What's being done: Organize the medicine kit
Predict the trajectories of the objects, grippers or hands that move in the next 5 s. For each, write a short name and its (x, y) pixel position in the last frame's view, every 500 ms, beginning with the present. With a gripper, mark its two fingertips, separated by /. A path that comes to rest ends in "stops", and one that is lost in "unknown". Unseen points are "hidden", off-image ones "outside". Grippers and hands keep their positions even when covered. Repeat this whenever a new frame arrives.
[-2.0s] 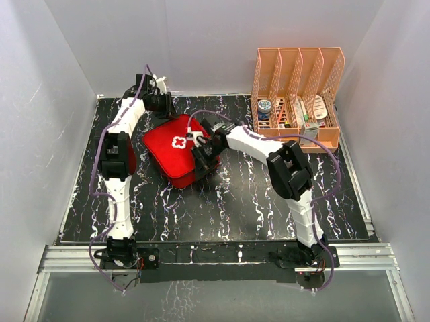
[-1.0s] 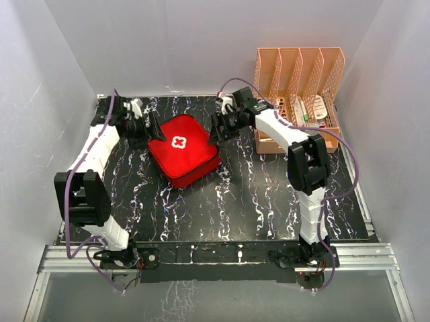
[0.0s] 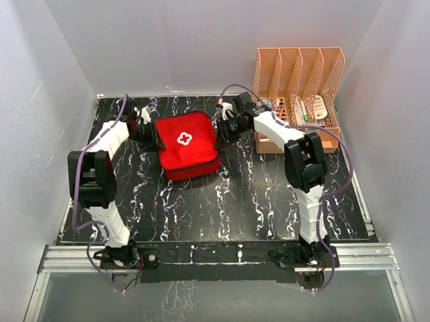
robot's left gripper: (162, 150)/(166, 148) (167, 127)/(172, 126) (171, 125)/(179, 123) (142, 111)/(161, 107) (146, 156)/(164, 150) (158, 155)/(164, 152) (158, 138)/(163, 136) (152, 134)/(160, 131) (144, 129)/(157, 123) (148, 143)/(161, 135) (147, 146)/(160, 138)
robot's right gripper: (214, 148)/(217, 148) (195, 172)/(197, 171) (188, 179)/(190, 178) (216, 128)/(228, 125) (220, 139)/(227, 137) (224, 141)/(225, 141) (219, 147)/(221, 147) (212, 152)/(214, 152) (213, 153)/(215, 152) (195, 160)/(196, 160) (206, 143)/(215, 142)

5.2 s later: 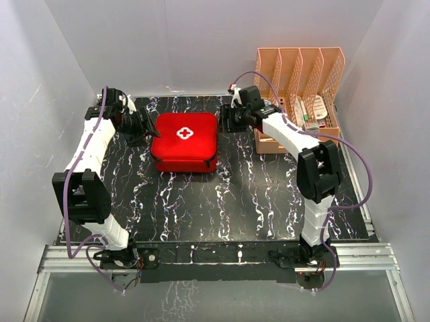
red first aid kit: (185, 142) (185, 142) (159, 152) (153, 156) (148, 160) (149, 160) (156, 149) (165, 137) (171, 134) stops
robot's left gripper: (147, 143)/(160, 136) (146, 142)/(158, 135) (146, 148)/(158, 140) (129, 154)/(143, 146) (96, 155)/(112, 146) (117, 167)/(131, 158) (125, 154)/(126, 154) (140, 125)/(141, 125) (147, 119)/(151, 118) (143, 122)/(155, 117) (144, 136)/(156, 130)
robot's right gripper: (216, 132)/(226, 132) (214, 144)/(215, 144) (189, 152)/(190, 152) (180, 156)/(181, 156) (180, 154)/(181, 154) (182, 153)/(183, 153) (186, 148)/(187, 148) (190, 145)/(192, 145) (192, 146)/(193, 146) (192, 148)/(199, 148) (179, 163)/(196, 157)

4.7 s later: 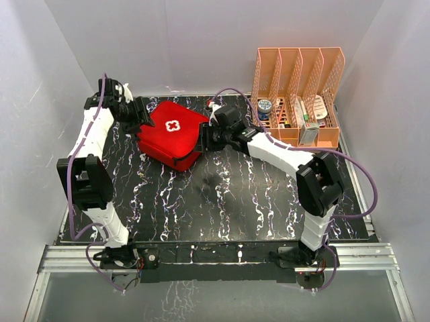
robot's left gripper: (142, 131)/(155, 125) (142, 132)/(160, 125) (143, 133)/(160, 128) (145, 131)/(162, 126) (145, 129)/(162, 126) (133, 148)/(149, 136) (140, 153)/(152, 137) (141, 152)/(149, 138) (144, 147)/(147, 142) stops
robot's right gripper: (194, 150)/(201, 149) (173, 168)/(191, 159) (171, 166)/(187, 159) (170, 171)/(183, 165) (171, 171)/(183, 166) (170, 167)/(183, 163) (170, 167)/(182, 163) (170, 169)/(182, 165) (170, 168)/(183, 164) (170, 171)/(183, 168) (166, 168)/(176, 165)

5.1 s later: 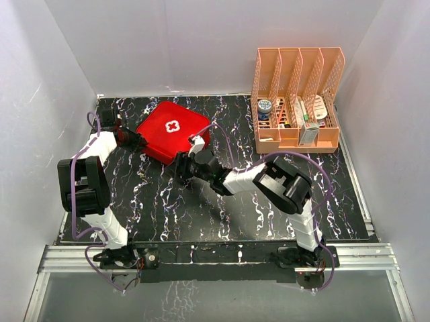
robot's right gripper: (166, 168)/(176, 165) (170, 164)/(176, 163) (172, 162)/(176, 162) (177, 159)/(177, 159) (178, 159)/(179, 159) (196, 157)/(197, 158) (174, 163)/(190, 160) (159, 165)/(179, 161) (151, 144)/(173, 141) (167, 180)/(188, 175) (154, 178)/(171, 173)

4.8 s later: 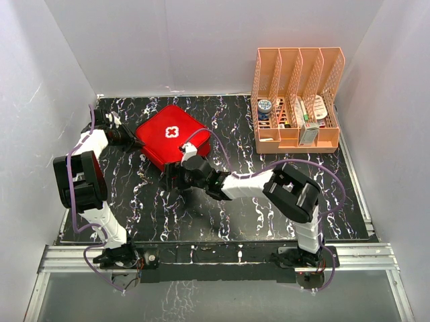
robot's right gripper: (158, 183)/(176, 178) (152, 174)/(167, 170) (150, 172)/(166, 170) (152, 173)/(167, 172) (153, 174)/(169, 173) (156, 173)/(167, 172) (156, 170)/(165, 169) (156, 170)/(165, 169) (154, 167)/(162, 165) (156, 164)/(163, 165) (165, 156)/(166, 156)

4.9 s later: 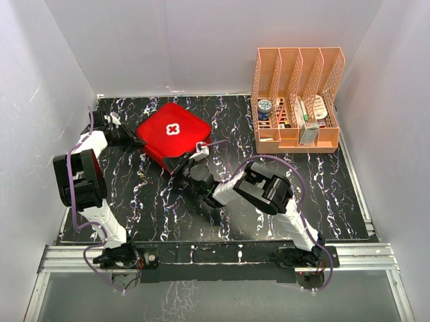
robot's left gripper: (145, 147)/(146, 145) (144, 147)/(146, 145) (144, 147)/(146, 145) (144, 147)/(146, 145) (144, 147)/(146, 145) (144, 147)/(146, 145) (144, 147)/(146, 145) (145, 147)/(147, 145) (147, 148)/(148, 146) (149, 151)/(150, 149) (151, 153)/(153, 151)
robot's right gripper: (164, 157)/(165, 157) (167, 159)/(168, 159) (165, 161)/(173, 161) (166, 171)/(174, 170) (165, 176)/(174, 174) (165, 174)/(174, 172) (162, 171)/(170, 170) (164, 168)/(170, 168) (170, 163)/(172, 163) (176, 163)/(177, 163) (189, 167)/(190, 168)

